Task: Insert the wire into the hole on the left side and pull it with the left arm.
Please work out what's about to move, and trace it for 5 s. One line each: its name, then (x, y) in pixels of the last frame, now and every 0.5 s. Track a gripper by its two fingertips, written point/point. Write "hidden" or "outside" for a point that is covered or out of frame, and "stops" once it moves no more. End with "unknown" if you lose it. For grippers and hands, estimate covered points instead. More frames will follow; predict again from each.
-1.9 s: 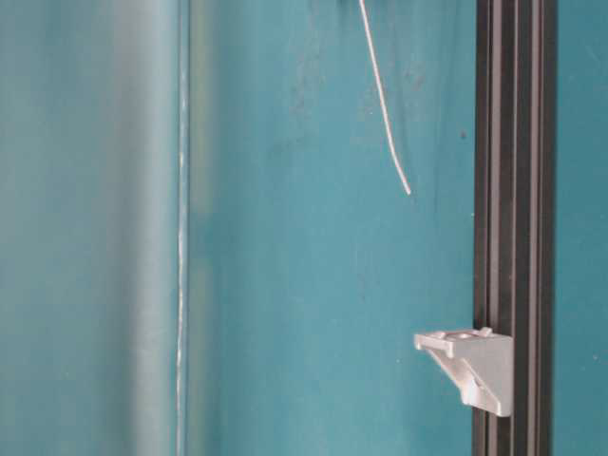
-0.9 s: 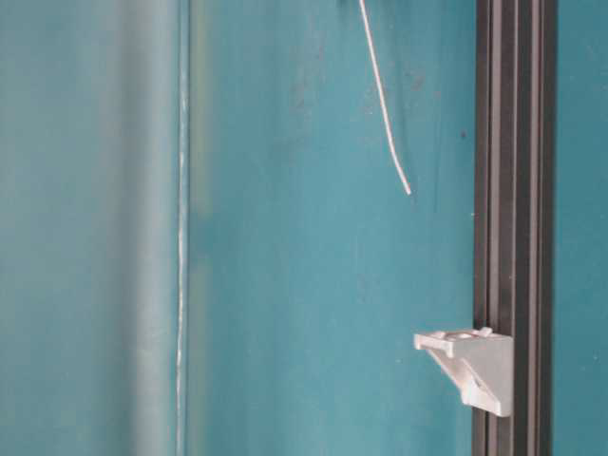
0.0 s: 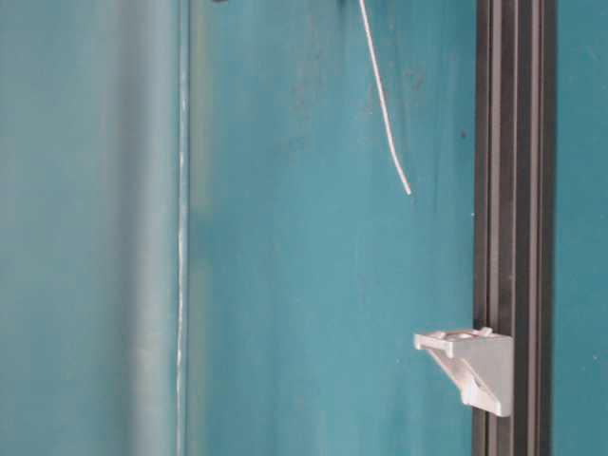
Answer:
white wire: (382, 99) (382, 99) (382, 99) (382, 99) (379, 107) (366, 113) (304, 107) (204, 80) (192, 64) (261, 80) (343, 109)
right gripper: (220, 0)/(237, 0) (264, 17)/(284, 0) (306, 53)/(358, 24) (329, 82)/(385, 61) (352, 100)/(381, 91) (350, 100)/(367, 94) (295, 85)/(304, 81) (193, 39)/(203, 35) (183, 4)/(192, 2) (256, 18)/(267, 16) (340, 53)/(352, 50)
left gripper: outside outside outside outside outside outside outside outside (202, 440)/(215, 443) (246, 435)/(260, 438) (309, 436)/(324, 439)

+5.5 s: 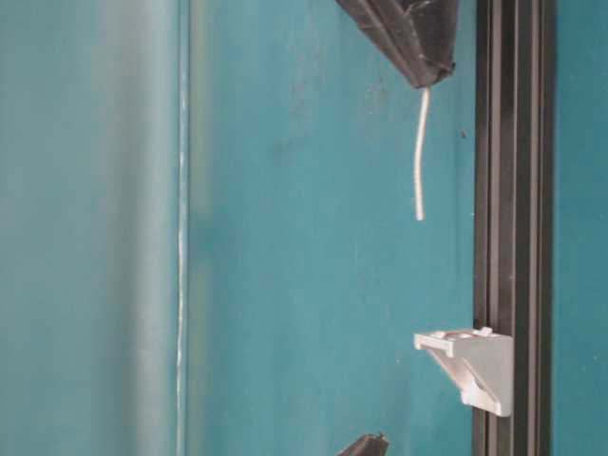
white wire: (420, 135) (431, 154) (443, 173) (452, 185) (460, 192) (467, 199) (468, 206) (470, 213) (467, 224) (463, 236) (465, 260)
right gripper: (419, 85)/(432, 83) (431, 107)/(444, 105) (443, 128)/(456, 127) (452, 141)/(466, 140) (460, 148)/(474, 146) (466, 154)/(480, 152) (468, 161)/(483, 159) (470, 167)/(485, 166) (467, 178)/(482, 177) (463, 191)/(478, 190) (465, 215)/(480, 214)
left gripper: (369, 436)/(383, 440) (374, 433)/(388, 437) (379, 430)/(393, 433) stops

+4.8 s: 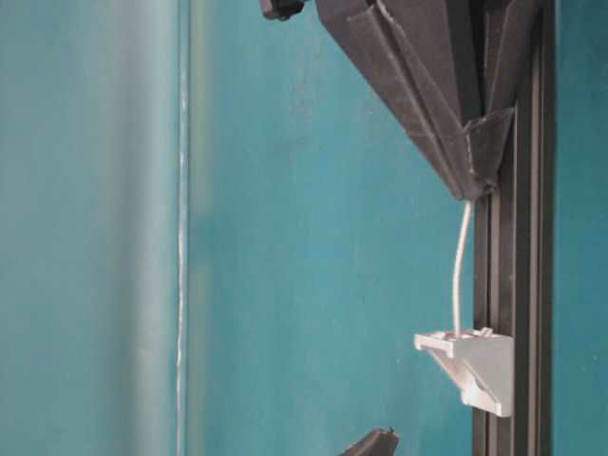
white wire: (461, 243) (470, 281) (477, 304) (462, 325) (464, 334) (466, 336) (466, 336) (469, 336) (472, 329) (487, 292) (502, 248)
right gripper: (461, 199)/(476, 198) (470, 237)/(485, 236) (478, 264)/(494, 264) (458, 286)/(473, 285) (457, 308)/(473, 308) (459, 319)/(474, 320) (459, 321)/(474, 322) (463, 319)/(478, 321) (458, 309)/(493, 318) (432, 286)/(512, 299) (406, 257)/(518, 265)
left gripper: (378, 429)/(393, 434) (380, 430)/(395, 434) (382, 431)/(396, 435) (380, 435)/(395, 440) (386, 428)/(401, 433) (391, 409)/(406, 415) (402, 392)/(418, 399) (439, 407)/(460, 415) (458, 418)/(482, 429) (459, 418)/(485, 430) outside

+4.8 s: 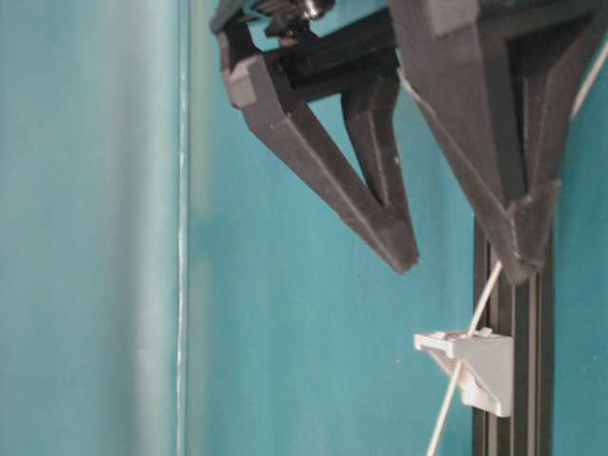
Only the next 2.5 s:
white wire: (503, 256) (502, 239) (502, 241) (502, 243) (499, 274) (496, 303)
right gripper: (407, 268)/(522, 279) (405, 244)/(514, 249) (406, 242)/(516, 246) (407, 239)/(517, 244) (363, 214)/(461, 215) (320, 191)/(408, 187)

